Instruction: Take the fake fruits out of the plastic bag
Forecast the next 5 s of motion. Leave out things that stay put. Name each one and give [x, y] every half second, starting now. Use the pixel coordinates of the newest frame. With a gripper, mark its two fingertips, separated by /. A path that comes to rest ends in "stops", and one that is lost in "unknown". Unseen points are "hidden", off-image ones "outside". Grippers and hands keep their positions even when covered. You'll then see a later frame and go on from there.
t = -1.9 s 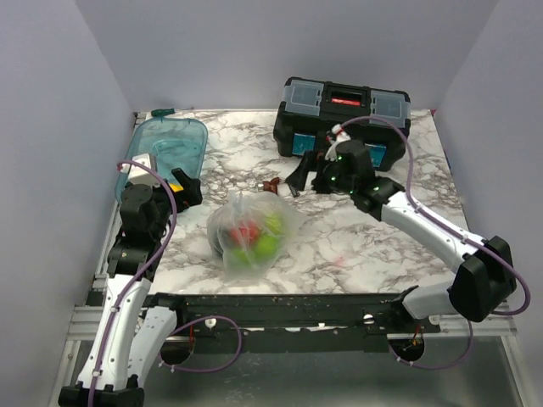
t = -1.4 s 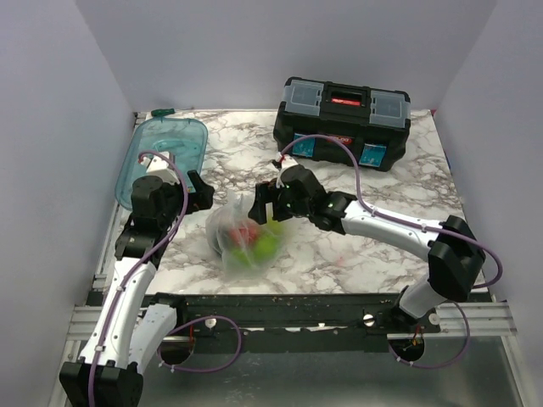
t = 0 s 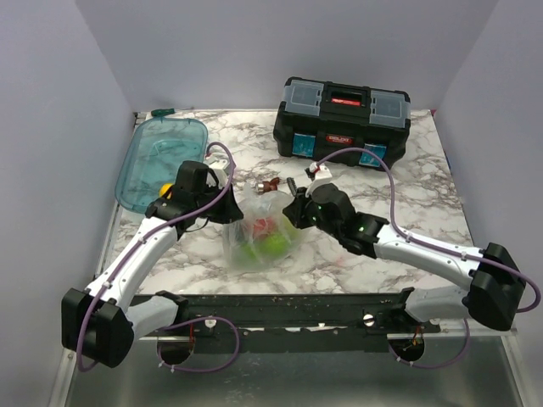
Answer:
translucent plastic bag: [261, 231] [263, 231] [266, 232] [266, 231] [271, 231] [284, 230] [293, 230] [292, 232] [289, 230] [283, 226] [281, 224]
red fake fruit: [263, 227] [262, 228] [264, 230] [265, 230] [270, 229] [284, 229] [294, 229] [293, 230] [287, 228] [276, 225] [276, 223]
green fake apple: [274, 245] [273, 243] [276, 246] [276, 247] [280, 247] [292, 248] [301, 249] [300, 250] [295, 248] [286, 245] [283, 244]
yellow-green fake fruit: [290, 226] [289, 227] [292, 230] [293, 231] [297, 233] [309, 237] [317, 239] [316, 240] [309, 239] [303, 233] [302, 230]
small green fake fruit: [246, 254] [247, 252] [249, 254] [249, 254] [254, 252] [266, 248] [275, 246] [275, 246] [271, 245] [263, 242] [262, 239]
robot's left gripper: [243, 215]/[243, 215] [250, 212]/[250, 212] [256, 217]/[256, 217] [256, 217]/[256, 217] [254, 216]/[254, 216] [253, 214]/[253, 214] [268, 180]/[282, 188] [273, 197]/[286, 205] [273, 201]/[273, 201] [261, 195]/[261, 195] [266, 197]/[266, 197]
robot's right gripper: [284, 210]/[286, 209] [280, 193]/[297, 190] [269, 195]/[289, 190] [274, 209]/[288, 205] [290, 205]/[290, 205] [321, 200]/[321, 200] [318, 199]/[318, 199] [312, 202]/[312, 202] [309, 203]/[309, 203] [321, 197]/[328, 197] [280, 199]/[294, 193]

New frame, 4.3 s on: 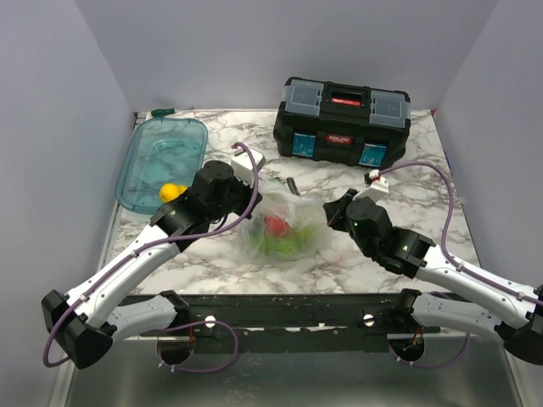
translucent plastic bag: [283, 226] [281, 225] [281, 224] [286, 224] [291, 224] [281, 231] [279, 234] [277, 232] [272, 224] [282, 236] [282, 236]
red fake fruit: [277, 226] [276, 224] [278, 223] [286, 225] [293, 228] [285, 232] [284, 235] [281, 232] [261, 226] [276, 235] [277, 235]
green fake apple: [287, 245] [284, 244] [283, 245] [285, 250] [289, 254] [286, 256] [287, 255] [282, 257] [263, 250] [278, 257] [278, 258]
yellow-green fake fruit: [304, 234] [302, 231] [304, 230] [311, 237] [316, 242] [309, 242] [305, 242] [303, 241] [287, 229] [299, 239] [300, 240]
small green fake fruit: [263, 243] [262, 240] [262, 238] [264, 239] [266, 240] [260, 242] [257, 242] [257, 246] [241, 240] [250, 244] [250, 245]
robot's left gripper: [261, 196]/[261, 196] [265, 196]/[265, 196] [266, 197]/[266, 197] [258, 193]/[258, 193] [253, 186]/[264, 193] [253, 181]/[269, 192] [257, 185]/[273, 195] [253, 186]/[253, 186] [243, 182]/[243, 182] [260, 194]/[260, 194] [261, 195]/[261, 195]
robot's right gripper: [327, 203]/[328, 203] [291, 190]/[308, 184] [294, 200]/[298, 199] [321, 194]/[321, 194] [318, 196]/[318, 196] [288, 211]/[288, 211] [283, 218]/[283, 218] [288, 213]/[288, 213] [308, 202]/[311, 202] [280, 198]/[303, 185] [287, 201]/[290, 199]

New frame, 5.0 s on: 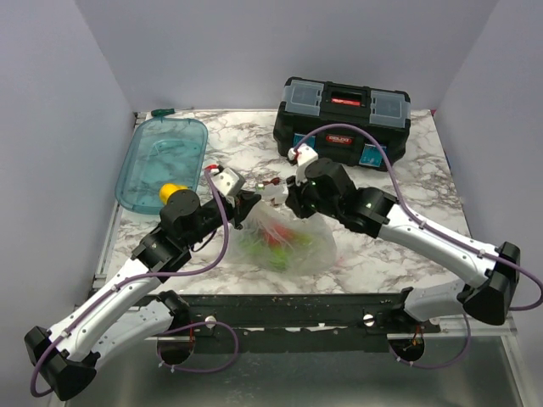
translucent plastic bag: [282, 236] [277, 233] [283, 234] [288, 237] [294, 240] [294, 238] [295, 235] [294, 237] stops
red fake fruit: [277, 235] [274, 237] [284, 240] [289, 243] [295, 246] [296, 245] [297, 245] [296, 246] [295, 246] [297, 247] [299, 249]
green fake apple: [278, 258] [277, 261] [292, 264] [298, 268] [302, 271] [302, 271] [301, 271] [301, 272] [300, 272] [303, 273] [306, 274]
yellow-green fake fruit: [300, 240] [297, 244] [310, 249] [314, 254] [318, 258] [318, 257] [319, 257] [318, 257] [317, 258] [320, 259] [323, 260]
small green fake fruit: [250, 245] [245, 245] [257, 247] [263, 247] [268, 249] [269, 249] [270, 249] [270, 249] [269, 249] [271, 251] [272, 253]
robot's left gripper: [261, 195]/[261, 195] [247, 188]/[247, 188] [234, 175]/[256, 190] [259, 158]/[283, 179] [295, 171]/[307, 198] [310, 178]/[316, 191] [268, 142]/[268, 142] [293, 153]/[313, 176] [308, 161]/[322, 188] [304, 172]/[314, 188] [299, 174]/[299, 174]
robot's right gripper: [288, 200]/[291, 199] [336, 190]/[336, 190] [324, 186]/[324, 186] [318, 190]/[318, 190] [317, 189]/[317, 189] [318, 191]/[318, 191] [330, 191]/[330, 191] [322, 191]/[322, 191] [322, 192]/[322, 192] [325, 195]/[325, 195] [329, 194]/[329, 194]

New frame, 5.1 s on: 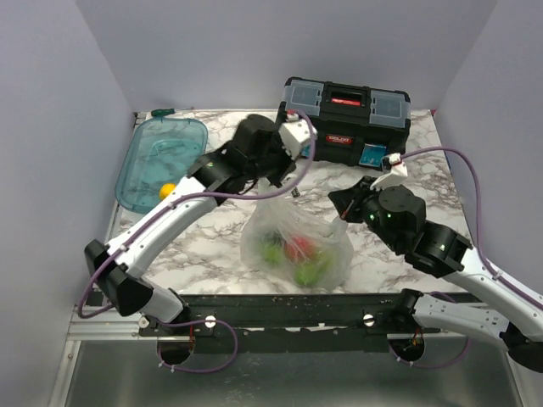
translucent plastic bag: [295, 240] [291, 197] [294, 225] [297, 229] [302, 231] [302, 229] [298, 229] [302, 214] [309, 192] [313, 181] [299, 227]
red fake fruit: [300, 249] [291, 202] [304, 231] [302, 237] [303, 237] hidden hidden hidden hidden [314, 203] [319, 238]
green fake apple: [306, 274] [298, 227] hidden hidden hidden hidden hidden hidden hidden [331, 221] [311, 261]
yellow-green fake fruit: [323, 260] [315, 214] hidden hidden [334, 238] hidden hidden hidden hidden [344, 197] hidden
small green fake fruit: [272, 254] [268, 209] hidden hidden hidden hidden hidden hidden hidden hidden hidden
robot's left gripper: [295, 167]/[295, 167] [287, 110]/[287, 110] [270, 179]/[272, 182] [233, 186]/[262, 191] [253, 204]/[291, 210] [269, 191]/[309, 194] [268, 195]/[275, 195] [260, 199]/[260, 199] [278, 119]/[278, 119] [276, 137]/[276, 137] [253, 194]/[253, 194]
robot's right gripper: [331, 192]/[331, 192] [336, 157]/[336, 157] [321, 220]/[321, 220] [310, 218]/[310, 218] [307, 210]/[307, 210] [308, 209]/[308, 209] [311, 210]/[311, 210] [311, 210]/[311, 210] [341, 132]/[341, 132] [332, 174]/[333, 173] [278, 237]/[296, 228]

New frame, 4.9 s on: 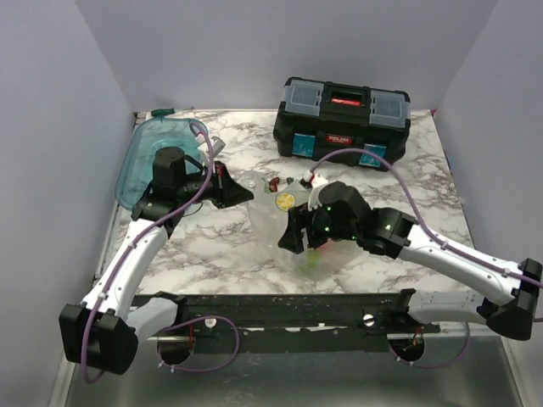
translucent plastic bag: [299, 227] [301, 227] [300, 230] [297, 231] [299, 232] [299, 231] [290, 229] [280, 229] [276, 226] stops
red fake fruit: [319, 238] [323, 235] [316, 235] hidden hidden hidden [307, 238] [292, 229] [279, 225] [279, 223] [277, 227]
green fake apple: [310, 261] [319, 259] hidden [307, 268] [308, 264] [312, 258] [303, 254] [289, 255] [283, 253] [287, 252] [289, 255]
yellow-green fake fruit: hidden [346, 239] [343, 238] hidden hidden hidden [333, 246] [318, 245] [307, 245] stops
robot's left gripper: [254, 194]/[254, 194] [248, 190]/[248, 190] [243, 179]/[243, 179] [242, 184]/[242, 184] [241, 186]/[241, 186] [235, 184]/[235, 184] [203, 199]/[227, 203] [247, 222]/[251, 223] [267, 239]/[272, 238] [247, 244]/[261, 244] [239, 224]/[253, 234]
robot's right gripper: [279, 243]/[297, 234] [285, 230]/[311, 221] [291, 293]/[294, 292] [267, 259]/[298, 245] [265, 236]/[292, 224] [299, 224]/[299, 224] [284, 203]/[284, 203] [277, 204]/[277, 204] [280, 192]/[280, 192] [290, 183]/[290, 183] [285, 194]/[285, 194]

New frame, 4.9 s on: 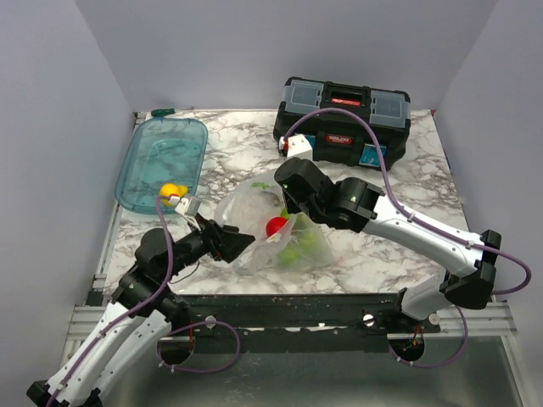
translucent plastic bag: [274, 224] [275, 224] [270, 226] [268, 220] [265, 220] [261, 226] [263, 227] [265, 230] [275, 234] [282, 237] [281, 235]
red fake fruit: [277, 227] [276, 227] [274, 227] [276, 227] [273, 228] [267, 230] [267, 230] [268, 231] [272, 233] [276, 233] [277, 233]
green fake apple: [289, 255] [288, 255] [284, 256] [277, 255] [275, 256] [276, 259] [276, 259] [280, 259] [293, 254] [302, 250] [305, 251]
yellow-green fake fruit: [309, 242] [308, 242] [303, 246] [295, 250] [293, 250] [294, 248] [294, 248] [296, 248] [303, 244] [310, 242] [314, 245]
robot's left gripper: [240, 229]/[255, 237] [216, 205]/[233, 212] [249, 212]/[258, 213] [225, 165]/[236, 165] [228, 215]/[241, 224] [241, 210]/[248, 215] [250, 224]/[255, 226] [262, 238]/[273, 242] [269, 252]/[287, 260] [268, 254]/[287, 258] [268, 249]/[287, 253]
robot's right gripper: [287, 193]/[287, 193] [281, 195]/[281, 195] [276, 198]/[276, 198] [277, 202]/[277, 202] [278, 191]/[278, 191] [263, 206]/[263, 206] [261, 210]/[261, 210] [264, 210]/[264, 210] [269, 213]/[269, 213] [280, 224]/[280, 224] [288, 231]/[288, 231]

